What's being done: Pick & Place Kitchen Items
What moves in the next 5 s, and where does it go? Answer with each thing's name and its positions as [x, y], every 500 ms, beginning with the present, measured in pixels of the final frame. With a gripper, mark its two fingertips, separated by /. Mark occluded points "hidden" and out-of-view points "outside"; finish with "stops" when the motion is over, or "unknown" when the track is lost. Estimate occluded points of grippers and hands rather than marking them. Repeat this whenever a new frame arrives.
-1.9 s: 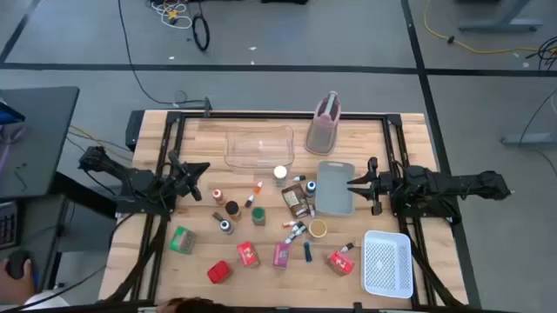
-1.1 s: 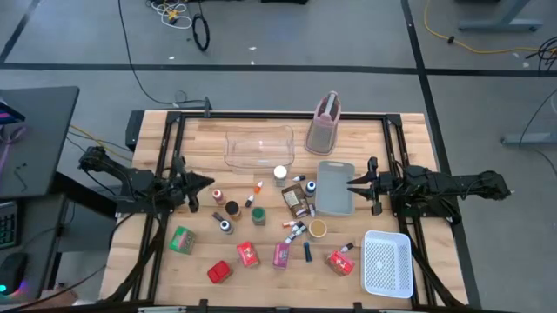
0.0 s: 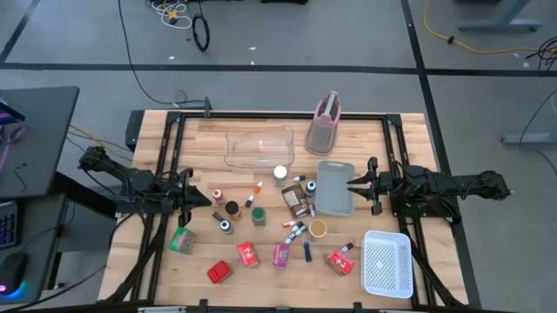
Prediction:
robot's left gripper: [212, 204]/[212, 204] [212, 204]/[212, 204] [212, 204]/[212, 204] [212, 203]/[212, 204] [212, 194]/[212, 195] [203, 194]/[203, 195] [198, 198]/[198, 199] [197, 181]/[197, 188] [195, 175]/[195, 189] [204, 177]/[205, 192] [210, 178]/[210, 192]
robot's right gripper: [347, 189]/[347, 183] [347, 189]/[347, 183] [347, 189]/[347, 183] [347, 189]/[347, 183] [349, 187]/[348, 181] [362, 155]/[364, 150] [369, 144]/[372, 140] [363, 159]/[365, 152] [356, 168]/[358, 151] [326, 173]/[329, 155] [326, 172]/[329, 154]

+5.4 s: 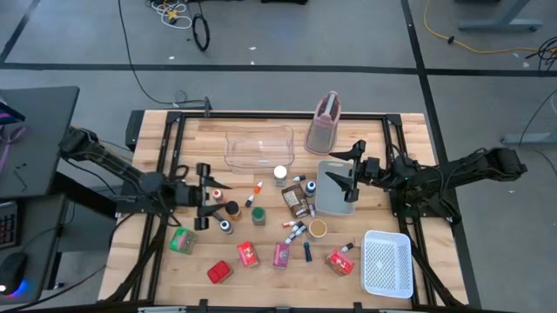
green-lidded spice jar: [259, 216] [259, 216] [259, 216] [259, 216] [259, 216] [259, 211] [259, 189] [245, 154] [236, 140] stops
robot's left gripper: [233, 189]/[232, 204] [258, 206]/[256, 220] [261, 200]/[260, 214] [265, 208]/[263, 225] [264, 206]/[262, 223] [264, 204]/[263, 216] [265, 183]/[264, 197] [252, 136]/[256, 148] [241, 131]/[246, 141] [234, 132]/[242, 139] [235, 134]/[244, 142]

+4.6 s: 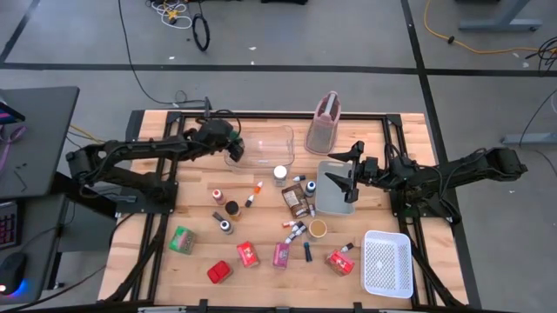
round tan-topped jar: [318, 230] [318, 230] [318, 230] [318, 230] [318, 230] [318, 230] [318, 230] [317, 229] [310, 222] [291, 181] [282, 136]
dark blue tube: [307, 252] [307, 252] [307, 252] [307, 252] [307, 252] [307, 252] [307, 252] [307, 252] [305, 253] [297, 255] [295, 256]
robot's left gripper: [234, 133]/[242, 140] [238, 135]/[245, 142] [237, 131]/[246, 140] [244, 124]/[252, 135] [243, 125]/[250, 139] stops
robot's right gripper: [325, 173]/[328, 155] [325, 173]/[328, 155] [325, 173]/[328, 155] [325, 172]/[328, 154] [312, 189]/[310, 172] [307, 230]/[299, 211] [308, 241]/[301, 222] [313, 242]/[307, 223] [306, 240]/[300, 224] [278, 177]/[282, 159] [271, 139]/[279, 126]

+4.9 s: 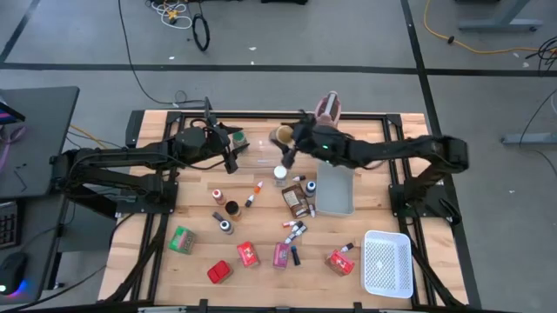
white-lidded spice jar: [280, 176] [280, 176] [280, 176] [280, 176] [280, 176] [280, 176] [280, 176] [280, 176] [277, 175] [274, 172] [276, 154]
robot's right gripper: [271, 140]/[280, 125] [273, 137]/[283, 126] [274, 142]/[284, 131] [274, 143]/[284, 132] [269, 141]/[279, 126] [263, 177]/[266, 159] [274, 178]/[280, 161] [275, 180]/[279, 163] [275, 179]/[277, 167] [267, 177]/[269, 165] [268, 156]/[273, 144]

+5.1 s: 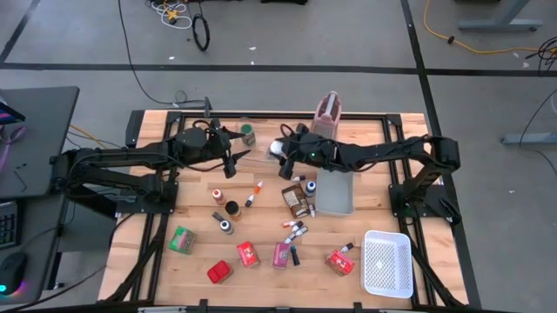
white-lidded spice jar: [276, 150] [289, 151] [291, 148] [290, 148] [290, 149] hidden hidden hidden hidden hidden hidden
black-lidded orange spice jar: [233, 210] [233, 210] [233, 210] [233, 210] [233, 210] [233, 210] [233, 210] [233, 210] [241, 200] [250, 168] [249, 149]
robot's left gripper: [245, 135]/[251, 150] [245, 135]/[250, 150] [245, 135]/[250, 150] [245, 135]/[250, 150] [249, 173]/[246, 188] [244, 193]/[240, 209] [240, 201]/[237, 216] [236, 198]/[234, 212] [244, 195]/[242, 208] [252, 157]/[251, 170] [250, 138]/[251, 150]
robot's right gripper: [271, 151]/[276, 139] [288, 154]/[294, 143] [286, 151]/[292, 142] [282, 154]/[289, 142] [277, 155]/[283, 142] [274, 164]/[279, 150] stops

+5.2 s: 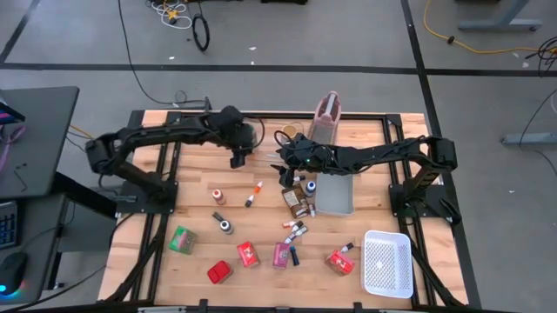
robot's left gripper: [251, 142]/[252, 153] [245, 133]/[248, 147] [244, 139]/[247, 155] [244, 163]/[246, 180] [240, 206]/[240, 224] [235, 241]/[235, 258] [222, 257]/[228, 273] [218, 256]/[226, 269] [222, 251]/[229, 266] [223, 247]/[228, 263] [224, 241]/[229, 258]

